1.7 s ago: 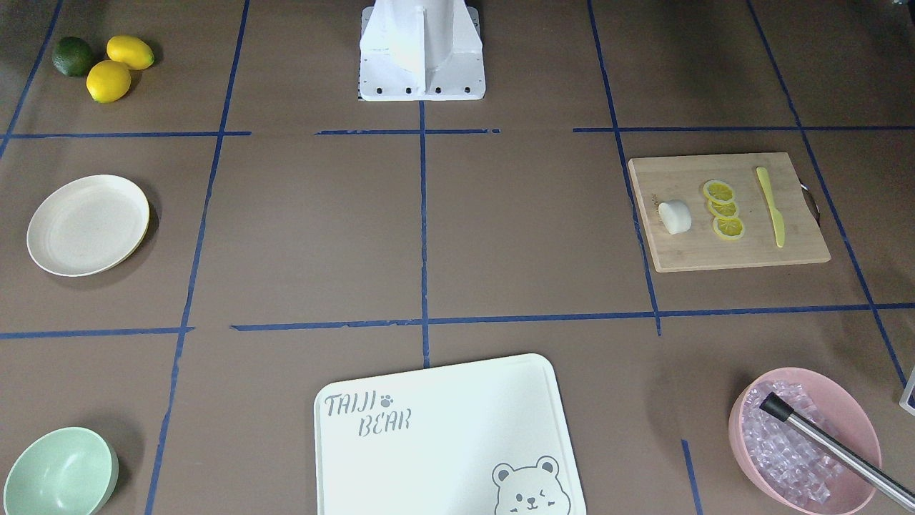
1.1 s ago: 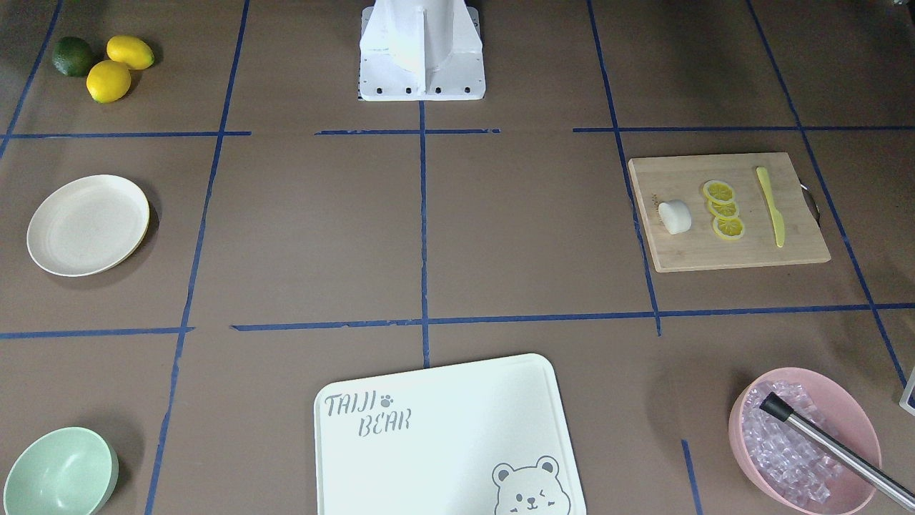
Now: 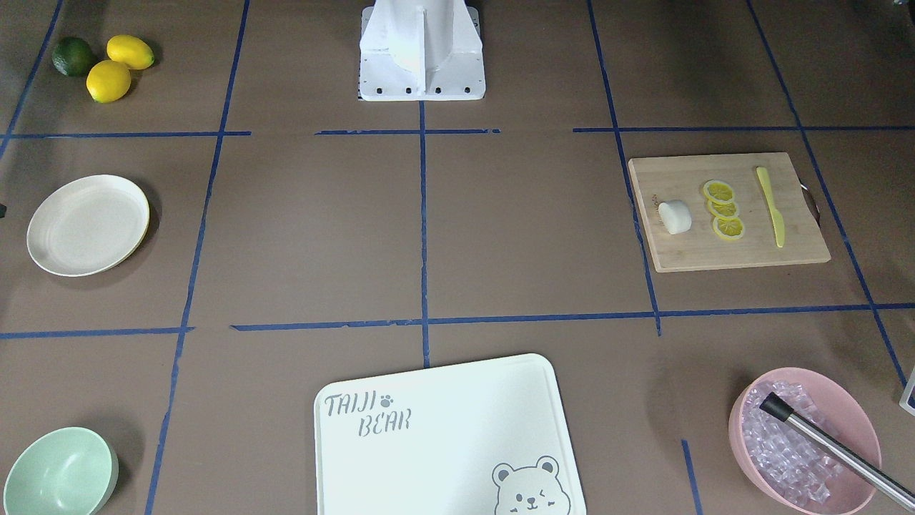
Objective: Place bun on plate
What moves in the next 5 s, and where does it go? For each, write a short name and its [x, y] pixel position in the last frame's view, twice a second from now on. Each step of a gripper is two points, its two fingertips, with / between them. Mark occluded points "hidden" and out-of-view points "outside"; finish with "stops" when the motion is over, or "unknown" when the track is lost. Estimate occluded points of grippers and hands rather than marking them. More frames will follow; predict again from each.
round white plate: [89, 225] [95, 227] [101, 229] [107, 232] [184, 235] [305, 232] [399, 226] [418, 222] [427, 220] stops
robot's right gripper: [5, 216]/outside [47, 222]/[0, 232] [48, 231]/[23, 236] [50, 239]/[48, 239] [106, 241]/[104, 242] [261, 241]/[259, 241] [369, 225]/[367, 226] [380, 222]/[378, 222] [378, 227]/[342, 228] [284, 243]/[230, 243] [111, 237]/[45, 245]

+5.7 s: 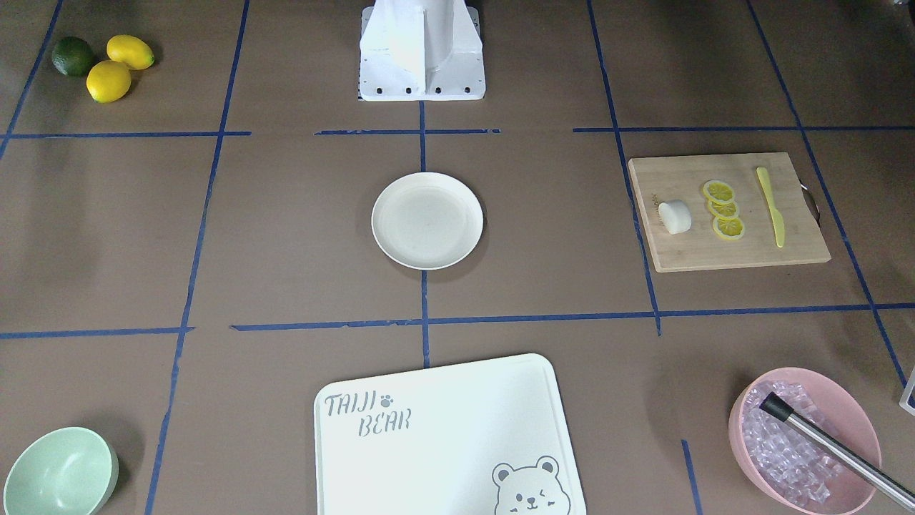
small white bun: [675, 216] [675, 216] [675, 216] [675, 216] [677, 217] [678, 217] [602, 208] [527, 199] [488, 203] [459, 210] [430, 217]
robot's left gripper: outside [879, 219]/[823, 207] [767, 219]/[720, 217] [713, 216]/[671, 220] [696, 212]/[656, 216] [676, 215]/[662, 216] [636, 212]/[631, 212] [534, 194]/[530, 194] [438, 201]/[434, 202] [426, 217]/[412, 220] [441, 211]/[395, 221]

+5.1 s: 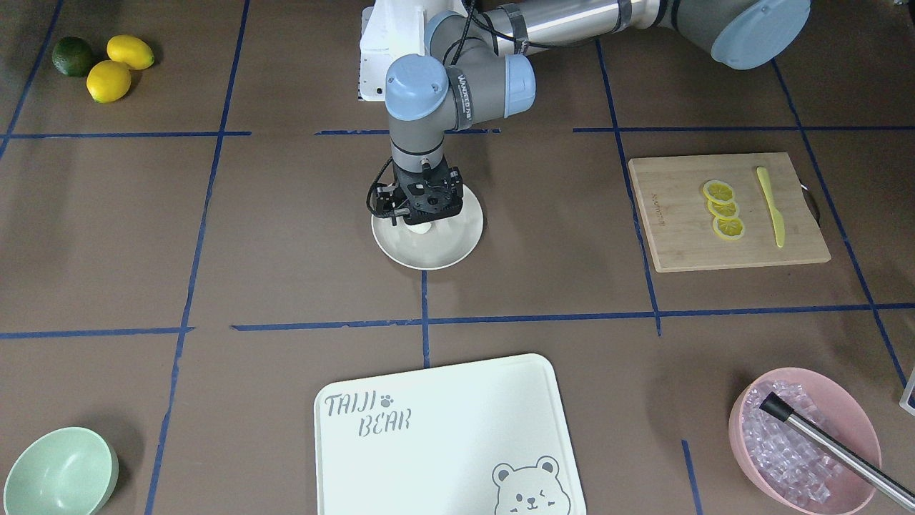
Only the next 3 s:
robot's left gripper: [441, 210]/[395, 221] [456, 209]/[409, 218] [578, 196]/[526, 193] [782, 191]/[726, 178] outside/[885, 164] outside outside

